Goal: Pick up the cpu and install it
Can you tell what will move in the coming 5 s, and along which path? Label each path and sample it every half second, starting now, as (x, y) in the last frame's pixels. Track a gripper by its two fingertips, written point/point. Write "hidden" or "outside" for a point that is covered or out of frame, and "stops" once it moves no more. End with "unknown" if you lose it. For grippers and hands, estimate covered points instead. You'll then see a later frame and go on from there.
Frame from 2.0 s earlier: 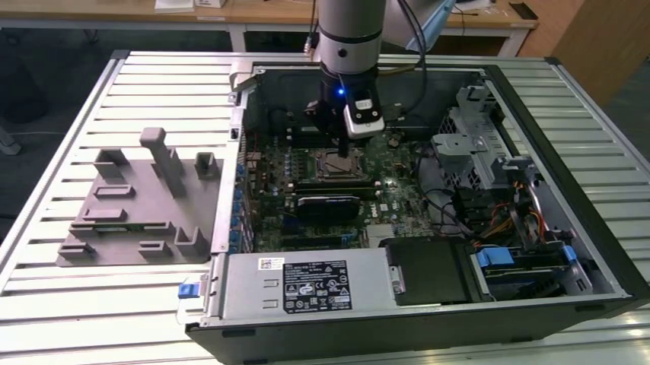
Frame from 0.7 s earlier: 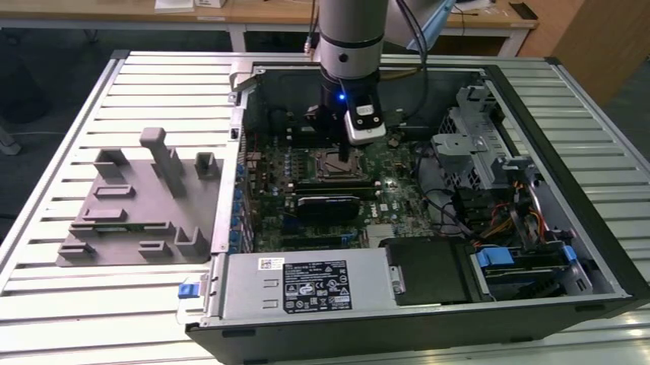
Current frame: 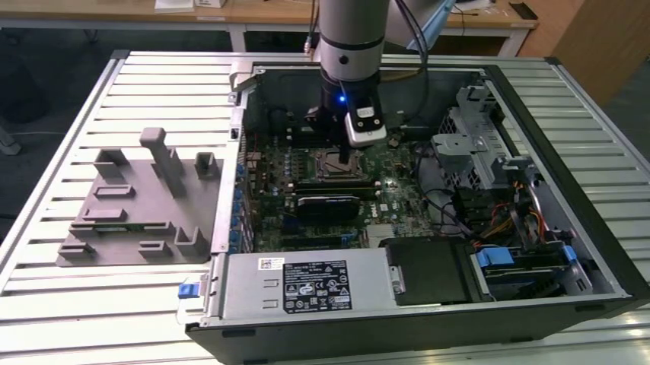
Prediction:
gripper: (344, 164)/(343, 164) (344, 165)/(343, 165) (344, 166)/(343, 166) (344, 167)/(344, 167) (344, 169)/(344, 169) (343, 170)/(343, 170) (341, 171)/(340, 171) (339, 173)/(339, 173) stops

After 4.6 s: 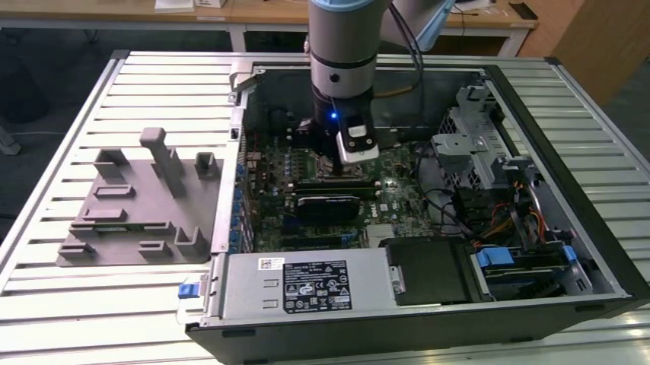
gripper: (338, 176)/(337, 175) (336, 176)/(335, 175) (335, 176)/(335, 176) (335, 175)/(335, 175) (334, 176)/(334, 176) (331, 178)/(331, 178) (328, 179)/(328, 179) (326, 177)/(326, 177) stops

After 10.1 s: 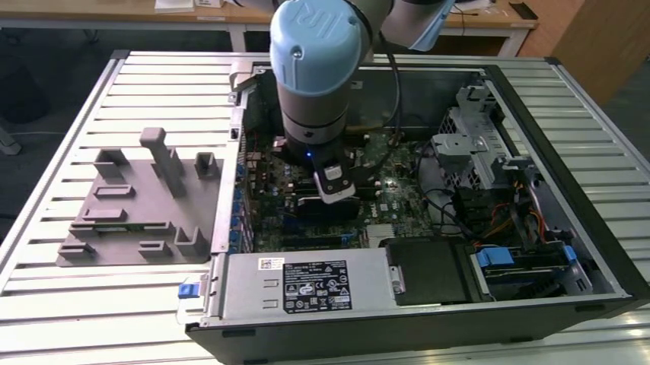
gripper: (313, 177)/(313, 177) (313, 173)/(313, 173) (314, 169)/(313, 169) (314, 168)/(313, 168) (314, 168)/(313, 168) (314, 166)/(314, 166) (318, 166)/(317, 166) (322, 167)/(321, 167) (326, 169)/(326, 168) (331, 171)/(331, 171) (336, 171)/(336, 171)

